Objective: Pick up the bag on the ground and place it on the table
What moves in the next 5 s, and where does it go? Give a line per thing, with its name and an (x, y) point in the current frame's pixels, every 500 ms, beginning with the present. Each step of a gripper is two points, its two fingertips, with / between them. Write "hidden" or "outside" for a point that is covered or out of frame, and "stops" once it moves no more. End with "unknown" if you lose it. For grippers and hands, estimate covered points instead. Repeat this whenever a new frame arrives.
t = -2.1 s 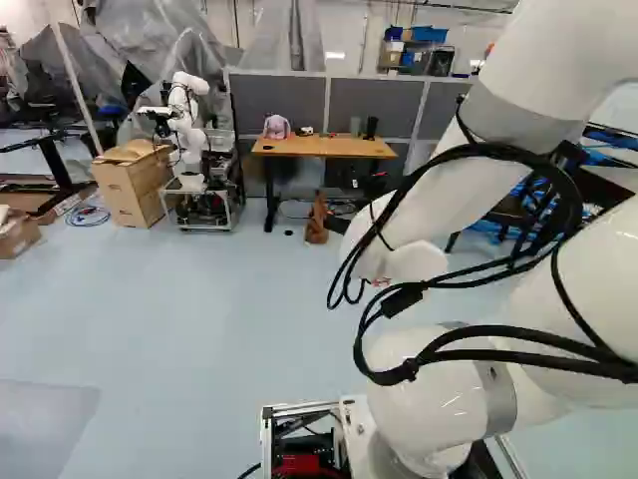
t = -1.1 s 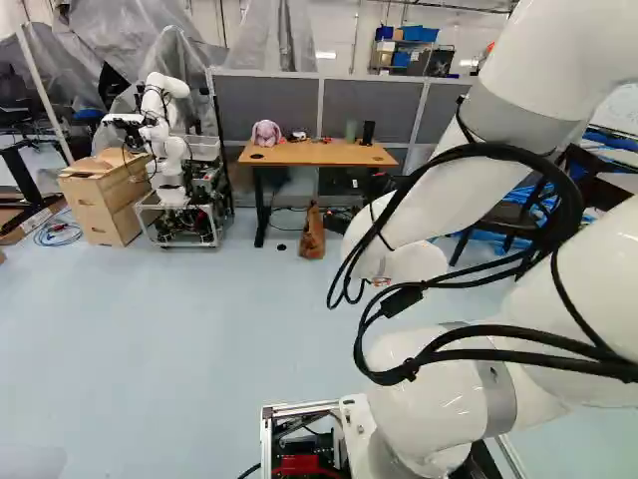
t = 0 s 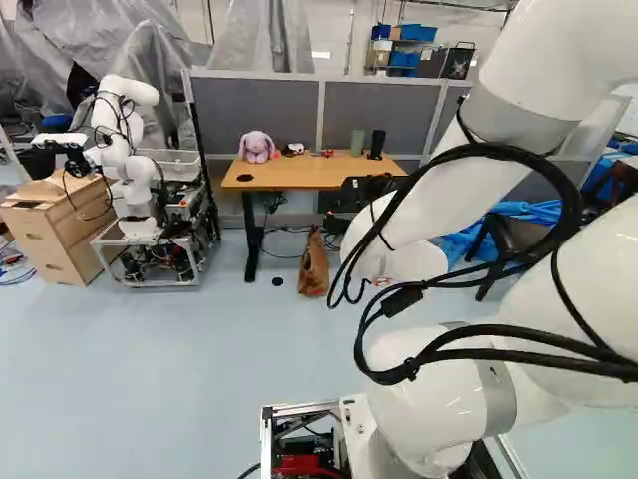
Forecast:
brown paper bag: (313, 264) (315, 283) (317, 295) stops
robot's right gripper: (331, 217)/(374, 215) (331, 217)/(374, 215) (331, 216)/(374, 214) (326, 209)/(367, 208) (316, 209)/(355, 206) (310, 219)/(347, 216) (309, 222)/(344, 220) (308, 225)/(341, 223) (307, 230)/(339, 227) (305, 235)/(336, 232) (304, 240)/(334, 237)

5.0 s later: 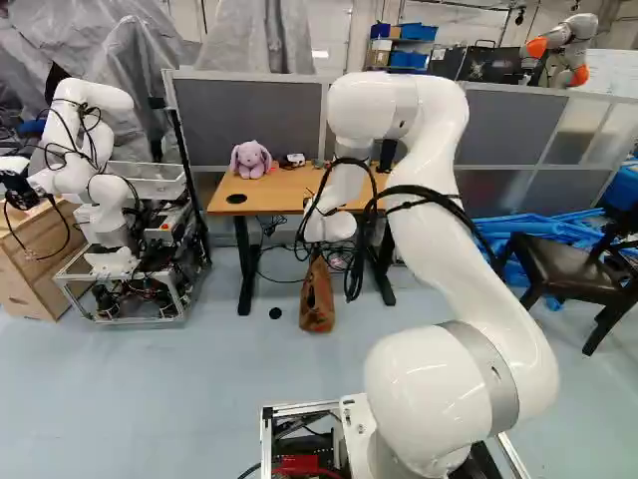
robot's right gripper: (304, 240)/(334, 237) (303, 245)/(332, 242) (301, 248)/(330, 245) (299, 251)/(327, 248) (298, 254)/(324, 251) (296, 257)/(322, 254) (295, 259)/(320, 256) (297, 264)/(321, 261) (299, 272)/(323, 271) (300, 277)/(324, 278) (305, 277)/(319, 278)

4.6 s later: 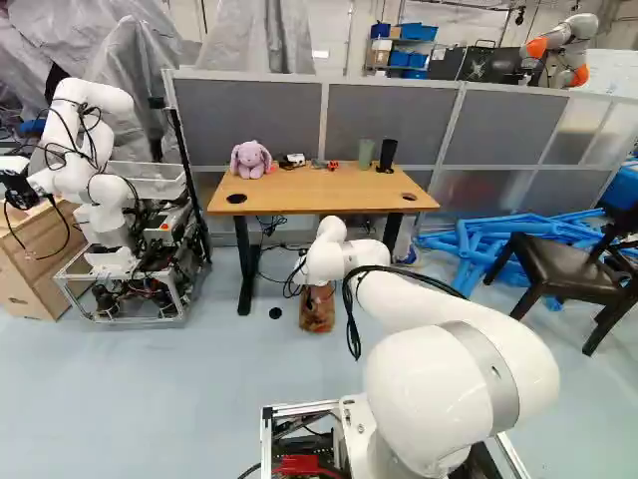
brown paper bag: (317, 295) (316, 296) (315, 297) (313, 300) (311, 306) (313, 313) (315, 321) (317, 325) (317, 322) (317, 317) (317, 313)
robot's right gripper: (300, 277)/(324, 278) (306, 277)/(317, 278) (311, 277)/(312, 278) (311, 277)/(312, 277) (312, 280)/(313, 280) (313, 287)/(314, 287) (314, 292)/(316, 292) (315, 294)/(317, 294) (315, 292)/(317, 292) (316, 287)/(317, 287) (316, 281)/(317, 281)

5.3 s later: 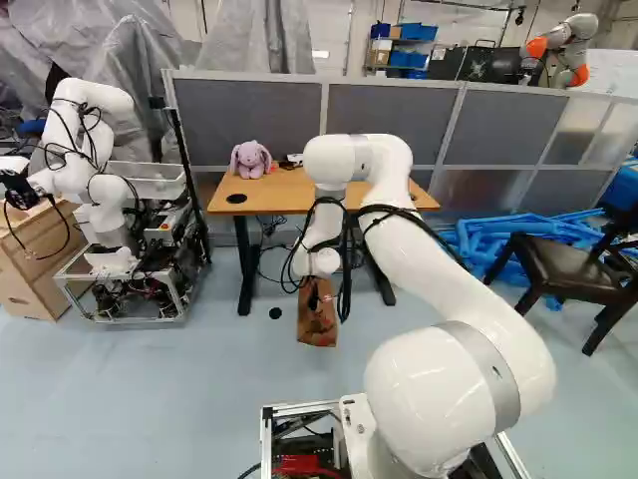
brown paper bag: (317, 310) (318, 307) (319, 305) (320, 302) (321, 297) (320, 290) (320, 284) (319, 278) (320, 277) (321, 278) (322, 271)
robot's right gripper: (316, 277)/(318, 277) (317, 274)/(318, 274) (318, 271)/(319, 271) (319, 267)/(320, 267) (319, 261)/(321, 261) (320, 254)/(322, 254) (320, 246)/(322, 246) (320, 238)/(322, 238) (320, 241)/(322, 241) (321, 246)/(323, 246) (322, 236)/(323, 236)

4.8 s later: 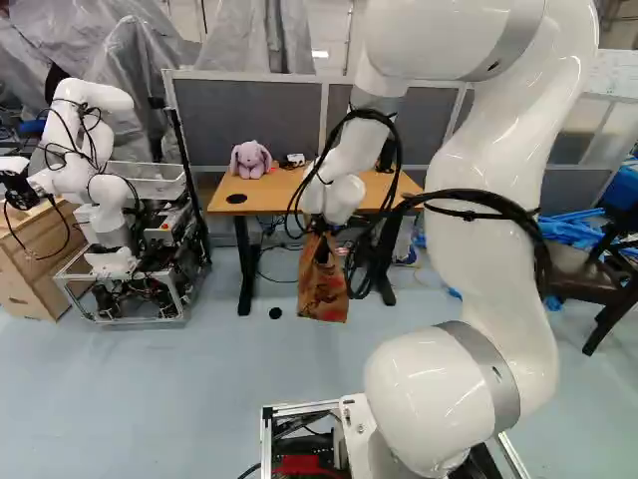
brown paper bag: (322, 275) (322, 265) (322, 256) (322, 250) (323, 249) (324, 246) (325, 236) (324, 227) (325, 218) (326, 209) (327, 203)
robot's right gripper: (321, 241)/(323, 241) (322, 230)/(324, 230) (323, 221)/(324, 221) (323, 213)/(325, 214) (323, 217)/(324, 217) (322, 220)/(324, 220) (321, 211)/(323, 211) (321, 201)/(323, 201) (322, 192)/(324, 192) (322, 185)/(324, 185) (322, 180)/(324, 180)

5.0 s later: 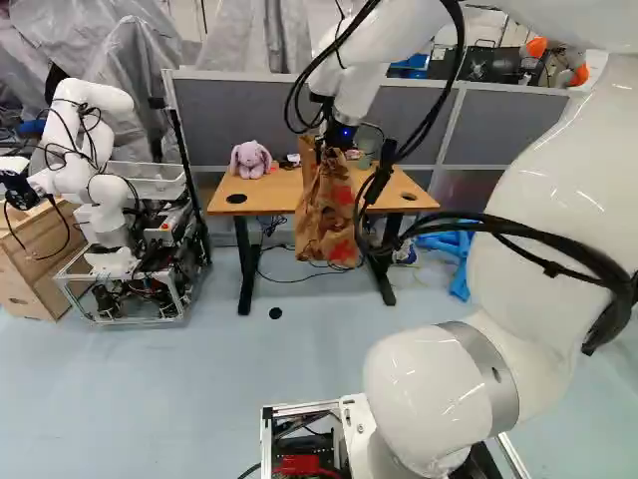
brown paper bag: (327, 203) (329, 196) (331, 190) (332, 190) (332, 190) (331, 190) (330, 189) (329, 188) (328, 186) (327, 187) (325, 191)
robot's right gripper: (322, 180)/(324, 180) (322, 174)/(324, 174) (322, 169)/(324, 169) (322, 169)/(324, 169) (322, 169)/(324, 169) (322, 169)/(324, 169) (322, 169)/(324, 169) (322, 168)/(324, 168) (321, 167)/(323, 167) (320, 164)/(322, 164) (319, 169)/(321, 170)

